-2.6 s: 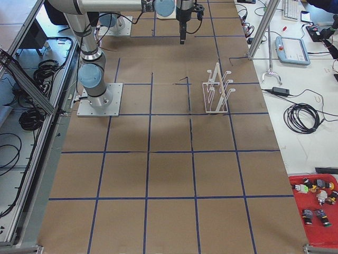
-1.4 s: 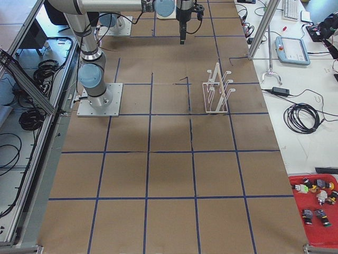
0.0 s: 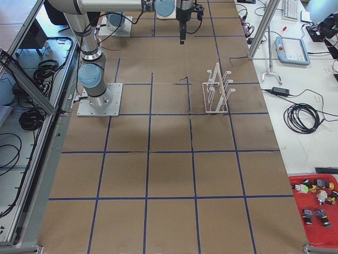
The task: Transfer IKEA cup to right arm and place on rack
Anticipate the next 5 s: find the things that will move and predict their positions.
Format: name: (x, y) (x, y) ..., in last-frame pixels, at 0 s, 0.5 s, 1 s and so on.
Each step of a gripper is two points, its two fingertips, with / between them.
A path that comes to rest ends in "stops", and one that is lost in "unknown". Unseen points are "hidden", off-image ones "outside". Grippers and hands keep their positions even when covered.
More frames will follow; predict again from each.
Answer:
robot's left gripper: outside outside (179, 0)/(179, 6) (179, 6)/(179, 11) (178, 9)/(178, 15) (178, 9)/(178, 14) (178, 11)/(178, 11) (182, 3)/(182, 3) outside outside outside
robot's right gripper: (182, 34)/(182, 44) (182, 34)/(182, 44) (182, 34)/(182, 44) (182, 34)/(182, 44) (185, 35)/(185, 45) (192, 30)/(190, 41) (200, 24)/(195, 36) (204, 17)/(199, 31) (203, 11)/(199, 27) (194, 12)/(189, 28) (189, 10)/(183, 25)

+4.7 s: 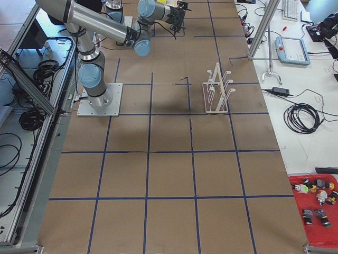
light blue cup: hidden hidden (214, 0) (207, 4) (198, 9) (196, 11) (195, 13) stops
robot's left gripper: outside outside outside (200, 8)/(199, 8) (193, 11)/(193, 11) (191, 13)/(190, 14) stops
robot's right gripper: (190, 12)/(185, 27) (190, 10)/(183, 25) (190, 11)/(184, 26) (191, 12)/(183, 26) (191, 13)/(183, 26) (190, 13)/(182, 25) (192, 12)/(184, 24) (196, 11)/(187, 24) (200, 11)/(191, 23) stops

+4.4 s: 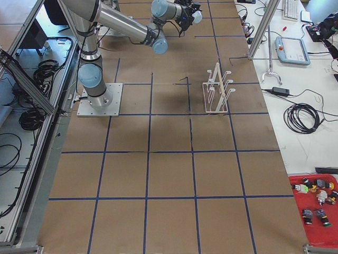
light blue cup: (196, 15) (196, 15) (196, 15) (196, 15) (196, 15) (198, 16) (204, 20) (216, 32) (228, 43) (234, 53) (233, 59)
robot's left gripper: (190, 15)/(189, 15) (190, 15)/(189, 15) (190, 15)/(190, 15) (191, 14)/(189, 14) (194, 12)/(185, 13) (200, 4)/(189, 6) outside/(197, 1) outside outside/(199, 0) outside outside
robot's right gripper: (201, 11)/(192, 23) (201, 11)/(193, 22) (200, 12)/(194, 21) (201, 12)/(194, 21) (201, 12)/(195, 21) (202, 12)/(196, 21) (213, 16)/(208, 26) (222, 27)/(220, 39) (232, 39)/(233, 49) (238, 48)/(241, 56) (240, 57)/(242, 65)

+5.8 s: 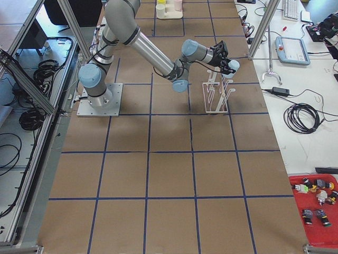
light blue cup: (231, 69) (230, 72) (229, 75) (228, 78) stops
robot's left gripper: outside outside outside (161, 3)/(161, 9) (161, 7)/(161, 13) (161, 8)/(161, 13) (160, 11)/(160, 12) (164, 6)/(164, 7) outside outside outside
robot's right gripper: (233, 63)/(235, 71) (232, 61)/(234, 73) (233, 53)/(236, 65) (231, 30)/(234, 44) (221, 15)/(223, 30) (210, 5)/(210, 22) (204, 6)/(200, 23) stops

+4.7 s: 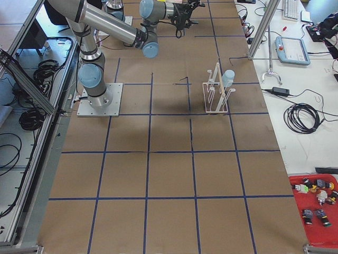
cream white cup: hidden hidden hidden (210, 2) (203, 7) (197, 11) (192, 14) stops
robot's left gripper: outside outside outside (201, 1)/(201, 1) (189, 10)/(189, 10) (186, 13)/(186, 13) stops
robot's right gripper: (205, 7)/(198, 22) (205, 8)/(199, 23) (206, 9)/(199, 24) (206, 10)/(199, 25) (204, 13)/(196, 26) (201, 12)/(193, 25) (198, 12)/(189, 24) (194, 11)/(185, 23) (192, 8)/(183, 20) (196, 8)/(187, 19) (198, 9)/(189, 21)

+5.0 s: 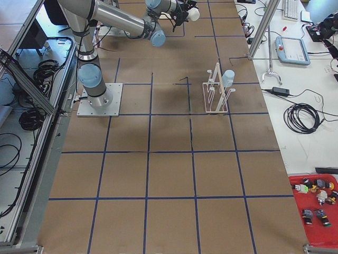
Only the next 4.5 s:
cream white cup: (193, 13) (193, 13) (193, 13) (193, 13) (193, 13) (193, 13) (194, 13) (197, 13) (204, 21) (211, 29)
robot's left gripper: (187, 12)/(186, 12) (187, 12)/(186, 12) (187, 11)/(186, 11) (187, 11)/(186, 11) (187, 11)/(186, 11) (188, 10)/(185, 11) (192, 7)/(180, 9) outside/(188, 2) outside outside
robot's right gripper: (198, 9)/(189, 21) (200, 10)/(190, 21) (199, 10)/(190, 21) (200, 10)/(191, 21) (199, 11)/(193, 19) (199, 11)/(193, 19) (199, 11)/(193, 19) (202, 10)/(195, 19) (211, 18)/(206, 27) (218, 27)/(215, 38)

